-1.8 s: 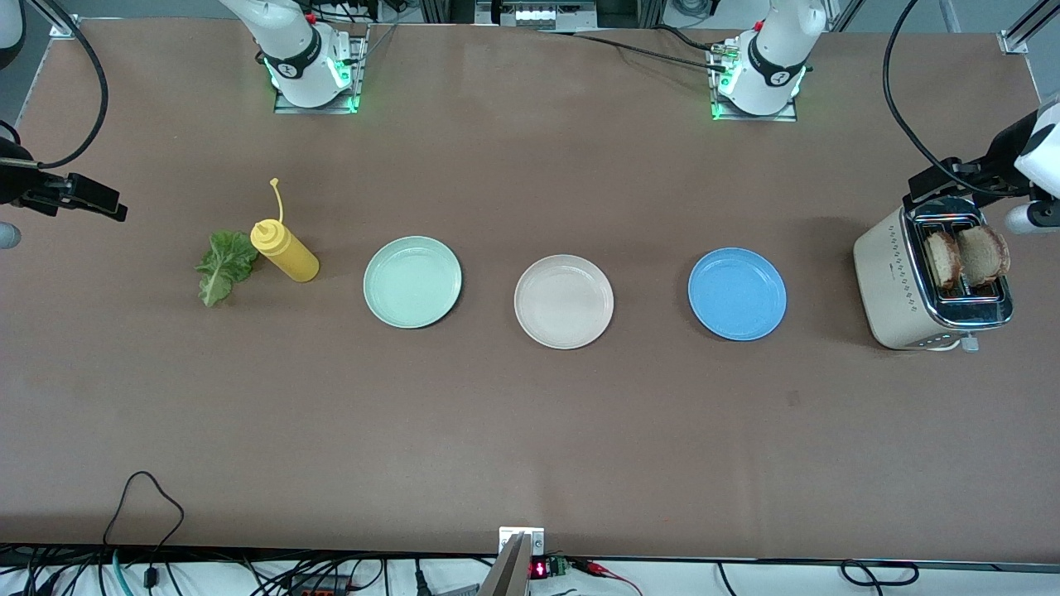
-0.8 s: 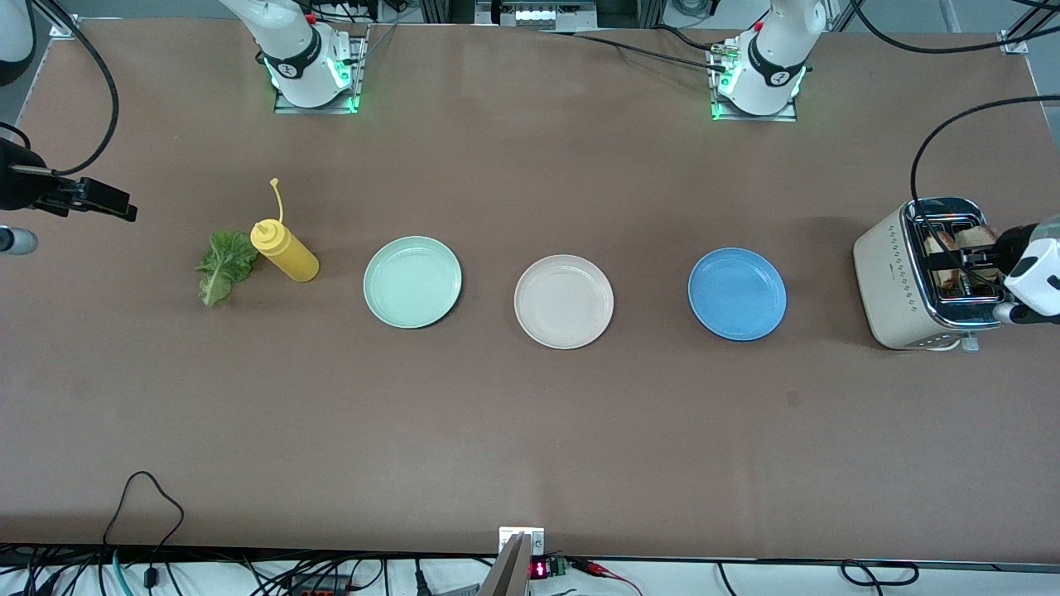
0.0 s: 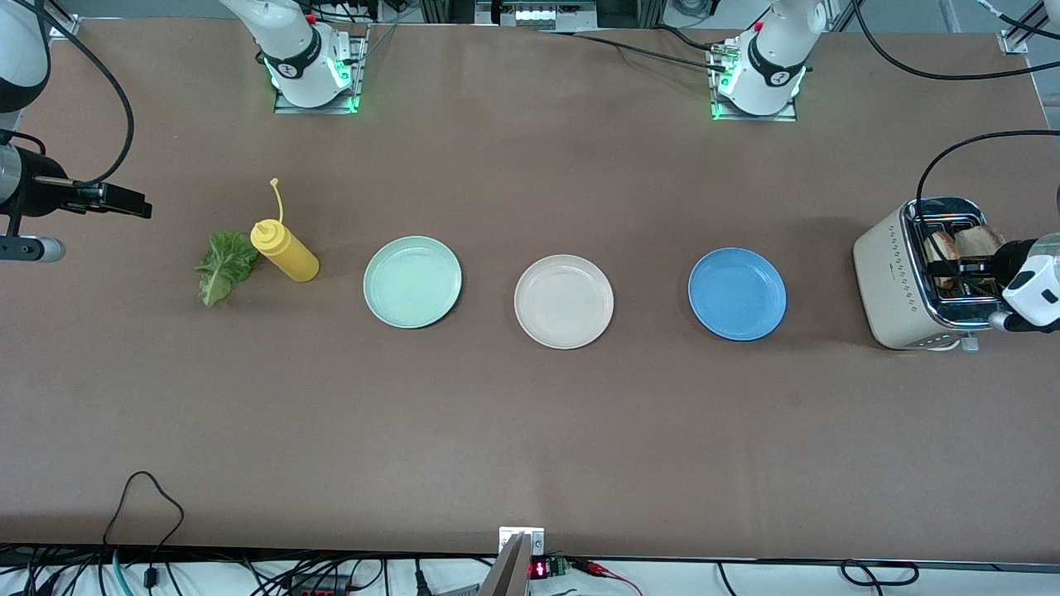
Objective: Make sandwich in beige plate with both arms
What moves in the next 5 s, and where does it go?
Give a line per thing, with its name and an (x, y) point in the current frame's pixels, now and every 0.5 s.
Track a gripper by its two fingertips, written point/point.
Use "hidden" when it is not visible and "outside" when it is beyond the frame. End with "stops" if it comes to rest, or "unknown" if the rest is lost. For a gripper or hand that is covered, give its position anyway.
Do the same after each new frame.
bread slice: (942, 262) (946, 261) (942, 256) (908, 236) (806, 232) (642, 257) (577, 286) (565, 290) stops
robot's left gripper: (930, 269)/(970, 267) (937, 265)/(946, 265) (961, 256)/(966, 256) (978, 225)/(984, 225) (805, 212)/(810, 214) (639, 260)/(643, 261) (582, 287)/(586, 287) (566, 301)/(570, 301) (558, 292)/(562, 293) stops
robot's right gripper: (87, 207)/(146, 211) (88, 205)/(148, 209) (89, 204)/(148, 208) (88, 204)/(148, 208) (87, 201)/(146, 206) (82, 199)/(140, 205) (80, 199)/(139, 205) (79, 200)/(137, 206) (94, 216)/(149, 222) (114, 234)/(166, 240) (138, 249)/(187, 255)

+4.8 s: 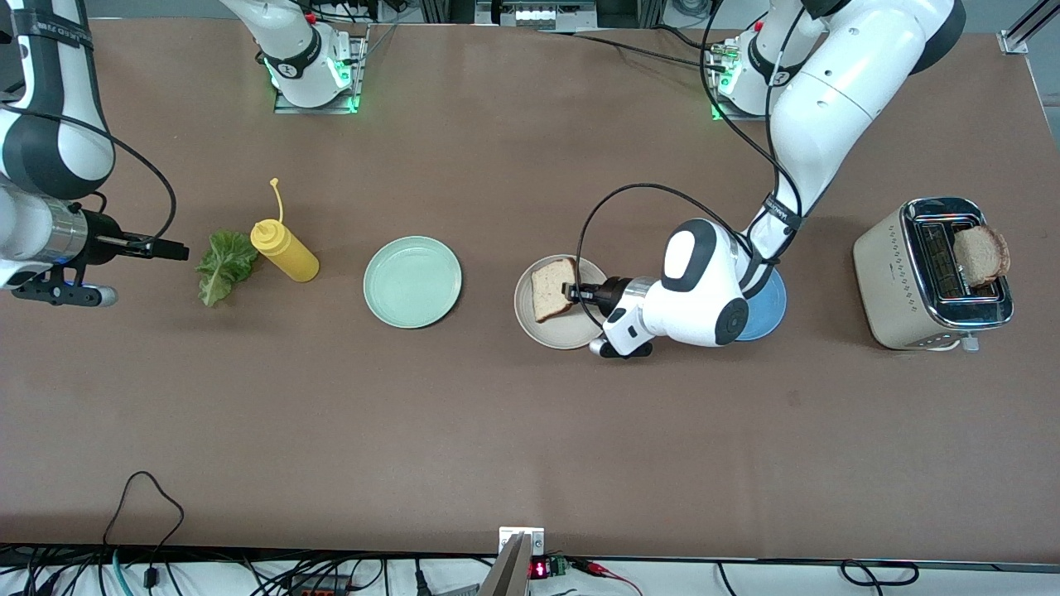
robot's left gripper: (561, 287)/(565, 287) (570, 297)/(582, 297) (580, 310)/(611, 308) (613, 309)/(646, 310) (678, 319)/(716, 323) (763, 332)/(812, 334) (900, 296)/(962, 290) (913, 247)/(978, 243) (897, 221)/(960, 219) (901, 210)/(963, 208) (899, 205)/(962, 204)
robot's right gripper: (133, 247)/(183, 254) (147, 247)/(194, 250) (140, 247)/(186, 236) (163, 251)/(199, 226) (200, 265)/(223, 227) (233, 260)/(247, 218) (247, 256)/(259, 214) (257, 257)/(268, 215) (267, 260)/(277, 220) (270, 264)/(280, 224) (273, 270)/(284, 229)

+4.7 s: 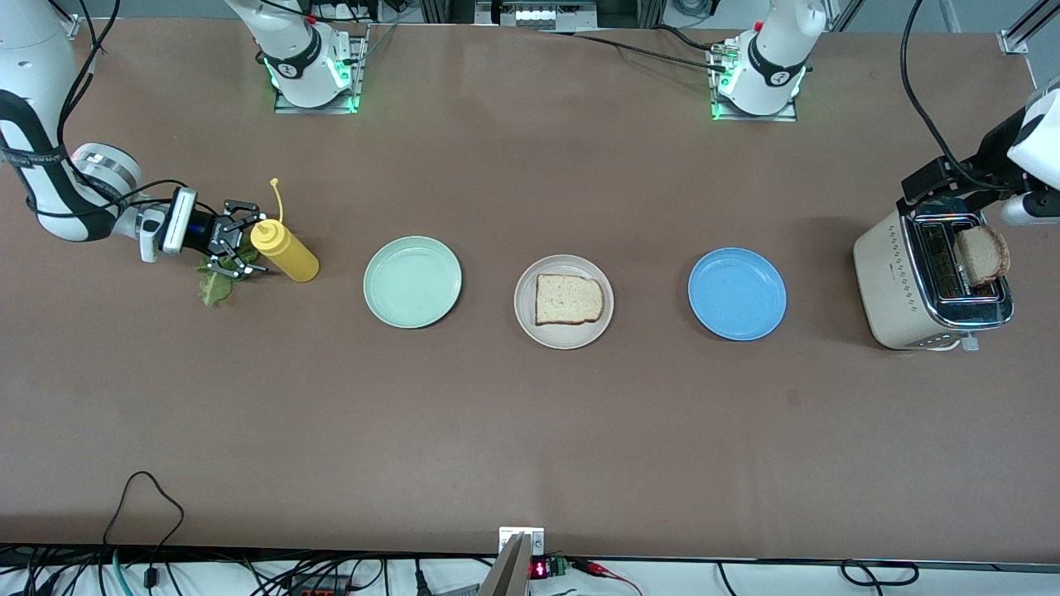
yellow squeeze bottle: (285, 250) (285, 250) (286, 251) (293, 255) (305, 262) (322, 275) (353, 285) (388, 281) (415, 268) (444, 255) (473, 243)
robot's right gripper: (268, 268)/(279, 227) (278, 271)/(288, 230) (286, 274)/(296, 234) (297, 273)/(304, 246) (312, 282)/(318, 255) (318, 295)/(326, 267) (353, 303)/(364, 275) (377, 299)/(390, 271) (394, 283)/(408, 255) (414, 269)/(427, 242) (441, 252)/(454, 227)

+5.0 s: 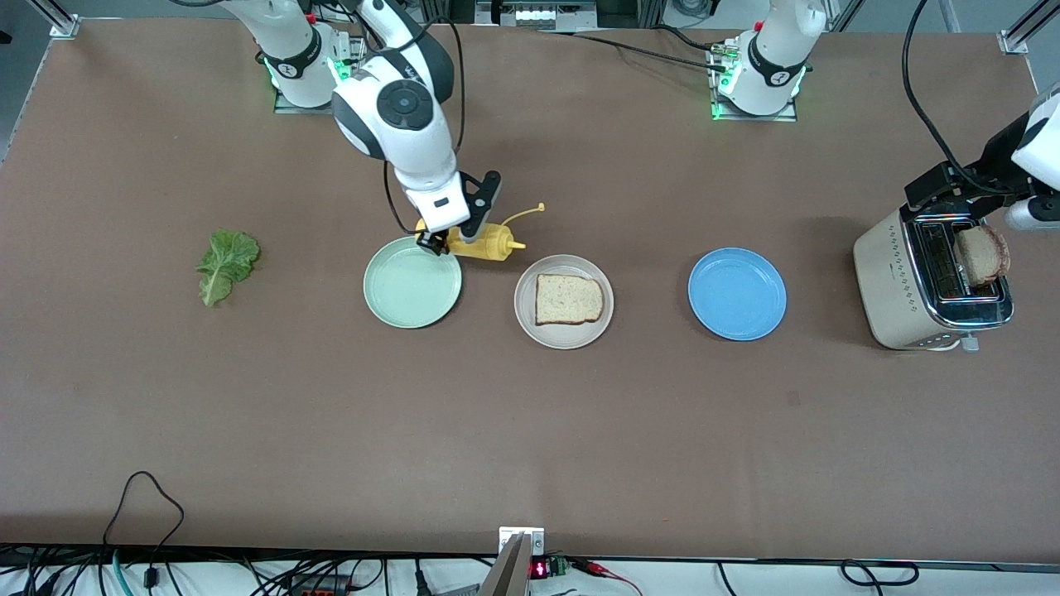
yellow squeeze bottle: (475, 242) (486, 248) (492, 254) (477, 269) (440, 277) (369, 275) (319, 270) (294, 270) (290, 272) (291, 268) (297, 264)
robot's right gripper: (443, 252)/(455, 227) (456, 257)/(468, 232) (466, 264)/(478, 240) (462, 269)/(475, 245) (406, 289)/(422, 263) (335, 288)/(349, 258) (295, 287)/(305, 258) (287, 290)/(295, 261) (291, 294)/(299, 266) (296, 288)/(302, 261) (301, 284)/(307, 257)

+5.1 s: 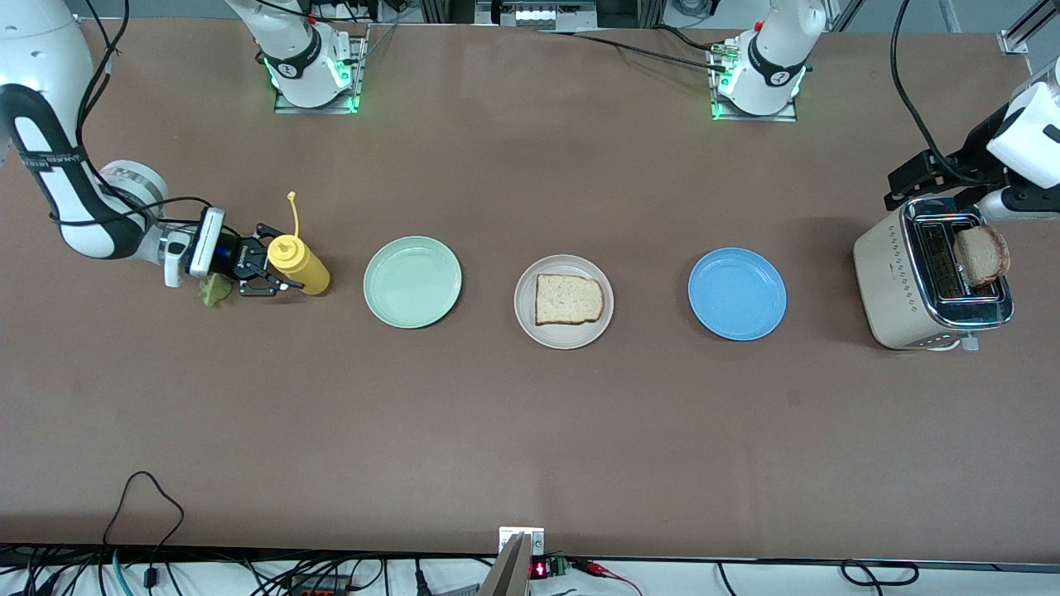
robot's right gripper: (303, 284)/(309, 258) (311, 285)/(317, 259) (312, 285)/(319, 259) (312, 284)/(319, 259) (312, 285)/(319, 259) (310, 287)/(318, 257) (307, 290)/(316, 253) (288, 294)/(300, 252) (265, 281)/(277, 241) (205, 278)/(219, 236) (139, 279)/(157, 234)

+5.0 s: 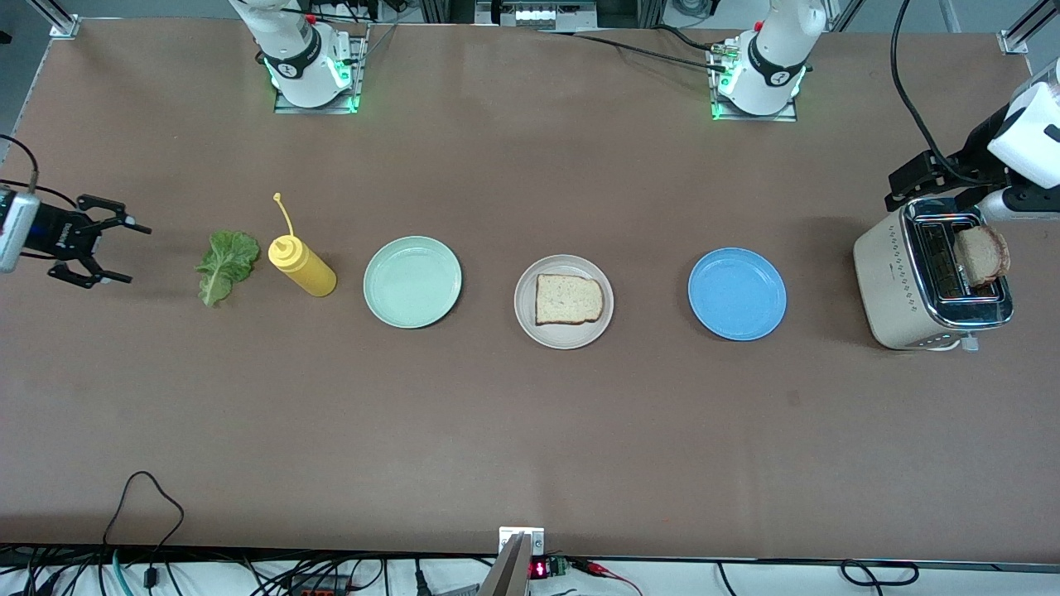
green lettuce leaf: (227, 265) (227, 265) (227, 265) (227, 265) (227, 265) (227, 265) (228, 264) (228, 263) (221, 257) (201, 240) (187, 200)
robot's right gripper: (135, 279)/(153, 234) (96, 274)/(124, 241) (93, 259)/(137, 247) (116, 264)/(163, 267) (135, 273)/(178, 287) (160, 278)/(200, 294) (179, 285)/(218, 299) (197, 289)/(222, 297) (208, 292)/(210, 293) (175, 272)/(177, 273) (158, 224)/(160, 224)

